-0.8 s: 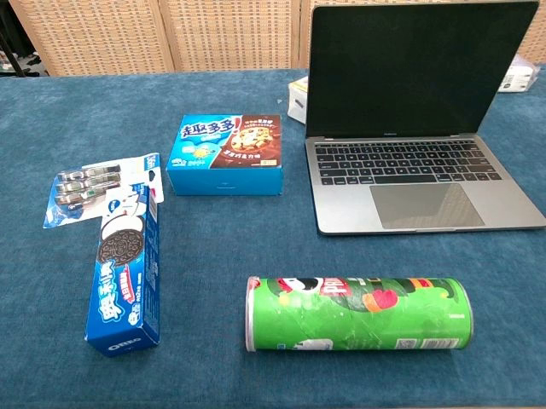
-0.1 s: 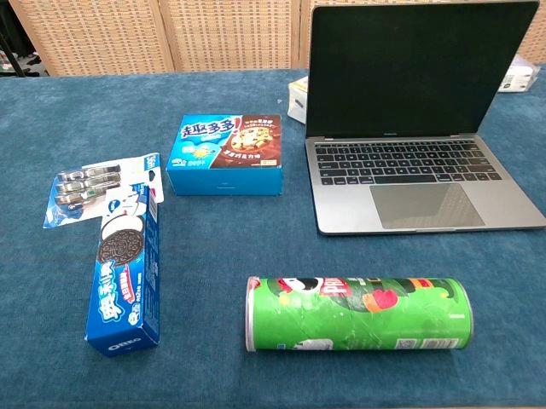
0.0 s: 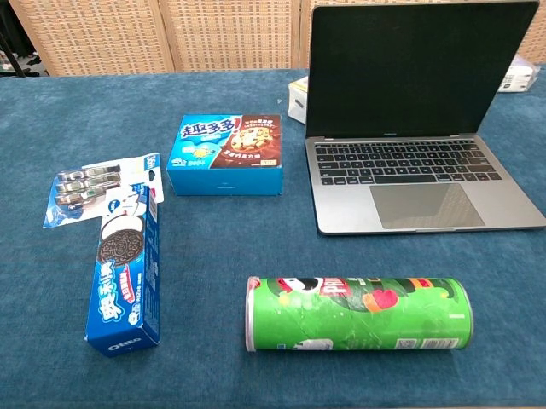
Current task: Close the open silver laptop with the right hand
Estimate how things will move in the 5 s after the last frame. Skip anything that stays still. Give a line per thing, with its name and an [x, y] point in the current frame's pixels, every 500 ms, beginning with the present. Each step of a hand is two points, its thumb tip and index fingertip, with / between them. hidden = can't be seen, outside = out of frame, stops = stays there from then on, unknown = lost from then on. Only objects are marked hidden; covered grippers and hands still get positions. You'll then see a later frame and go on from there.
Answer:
right robot hand: outside outside [517, 139]/[544, 55] [469, 105]/[492, 22] [435, 69]/[437, 0] [413, 66]/[398, 0] [405, 71]/[380, 0] [404, 76]/[375, 9] [405, 79]/[374, 19] [412, 77]/[379, 21] [424, 84]/[391, 26]

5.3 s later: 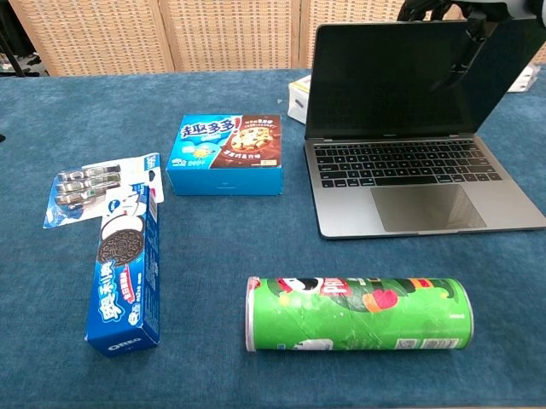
silver laptop: [423, 129] [424, 134] [425, 143] [427, 157] [427, 176] [427, 184] [426, 185] [423, 186] stops
right robot hand: [431, 90]/[398, 29] [442, 97]/[409, 37] [451, 113]/[417, 52] [473, 137]/[439, 78] [491, 167]/[456, 113] [500, 189]/[465, 137] [503, 210]/[469, 158] [503, 230]/[469, 180] [499, 242]/[465, 191] [504, 211]/[468, 153] [517, 105]/[495, 51]

